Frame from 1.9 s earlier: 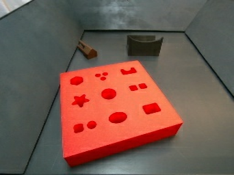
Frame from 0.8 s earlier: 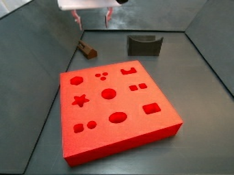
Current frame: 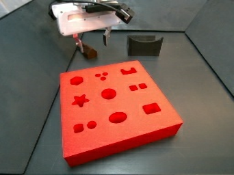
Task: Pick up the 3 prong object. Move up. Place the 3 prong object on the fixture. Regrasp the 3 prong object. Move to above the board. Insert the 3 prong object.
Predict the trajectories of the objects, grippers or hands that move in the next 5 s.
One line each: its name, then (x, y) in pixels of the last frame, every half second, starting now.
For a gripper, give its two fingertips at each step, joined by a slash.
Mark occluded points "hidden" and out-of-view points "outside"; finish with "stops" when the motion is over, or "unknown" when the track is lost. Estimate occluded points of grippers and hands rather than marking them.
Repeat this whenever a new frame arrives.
brown three-prong peg: (87, 50) (87, 50) (87, 50) (87, 50) (86, 51) (86, 51) (86, 50) (85, 45) (85, 37) (84, 29) (84, 20)
gripper: (105, 46)/(85, 51) (102, 51)/(82, 57) (96, 53)/(76, 59) (95, 53)/(76, 59) (92, 56)/(83, 59) (93, 56)/(84, 58) (93, 56)/(85, 59) (93, 50)/(84, 52) (93, 42)/(84, 45) (93, 34)/(83, 37) (92, 26)/(82, 29)

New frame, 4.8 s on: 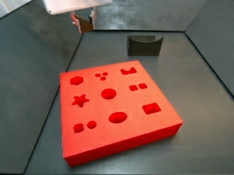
brown three-prong peg: (84, 24) (83, 14) (82, 3) (93, 1) (104, 0) (116, 1) (128, 2) (140, 3) (147, 9) (146, 22) (146, 33)
gripper: (92, 30)/(82, 32) (91, 20)/(80, 22) (90, 7)/(79, 9) (102, 2)/(90, 4) outside/(100, 0) outside (134, 3)/(122, 4) (147, 4)/(136, 5) (156, 5)/(145, 6) (153, 24)/(142, 24) (152, 37)/(142, 37)

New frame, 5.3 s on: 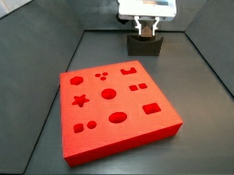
gripper: (152, 37)/(142, 37) (160, 33)/(137, 32) (165, 12)/(140, 12) (169, 1)/outside (168, 2)/outside (167, 2)/outside (165, 0)/outside outside outside outside (159, 5)/(135, 4)

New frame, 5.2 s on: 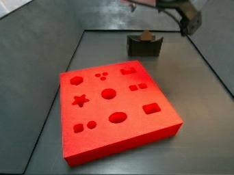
brown three-prong peg: (146, 38) hidden hidden hidden (140, 30) (137, 14) (136, 6) hidden hidden hidden hidden
gripper: (157, 13)/(134, 12) (155, 27)/(133, 28) (154, 38)/(133, 39) (150, 39)/(138, 39) (145, 31)/(135, 30) (142, 16)/(131, 14) outside outside outside outside outside

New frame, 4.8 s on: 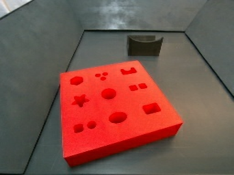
brown three-prong peg: hidden hidden (114, 0) (100, 6) (94, 22) (95, 31) (96, 41) (98, 51) (101, 55) (104, 59) (106, 62)
red board with shaped holes: (115, 109) (115, 109) (115, 109) (115, 109) (115, 109) (115, 109) (115, 109) (115, 109) (117, 109) (119, 110) (120, 110)
gripper: outside outside outside outside (105, 23)/(88, 20) (107, 32)/(93, 28) (105, 45)/(92, 41) (107, 54)/(95, 49) (108, 58)/(97, 53) (115, 64)/(104, 59) (115, 69)/(104, 64)

